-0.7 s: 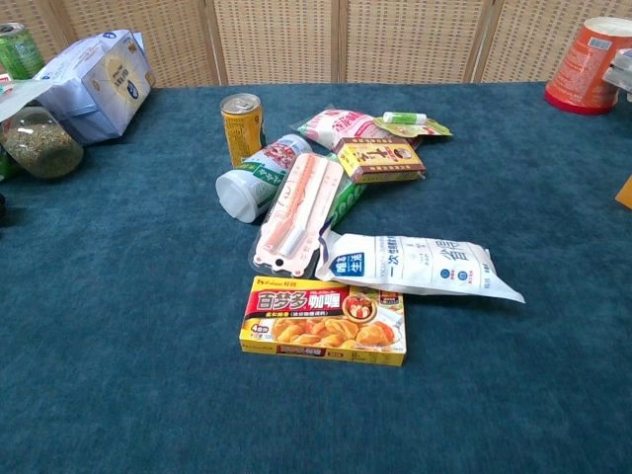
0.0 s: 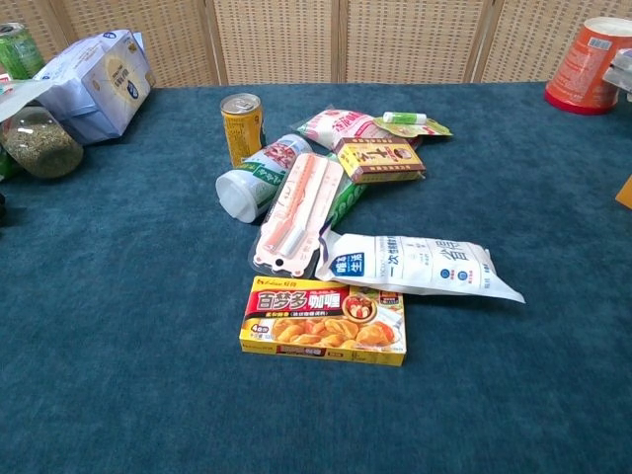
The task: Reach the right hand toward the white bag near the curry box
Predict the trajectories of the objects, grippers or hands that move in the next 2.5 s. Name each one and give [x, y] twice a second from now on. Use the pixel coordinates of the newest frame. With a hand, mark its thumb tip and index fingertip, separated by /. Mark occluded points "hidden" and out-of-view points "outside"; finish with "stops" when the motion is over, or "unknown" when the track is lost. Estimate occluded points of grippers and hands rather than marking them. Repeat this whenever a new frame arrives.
white bag with blue print: [413, 265] [413, 265] [413, 265] [410, 261] [429, 233] [477, 120]
right robot hand: outside [531, 291]/[488, 154] [435, 299]/[406, 182] [419, 294]/[396, 188] [430, 264]/[416, 183] [472, 153]/[464, 80]

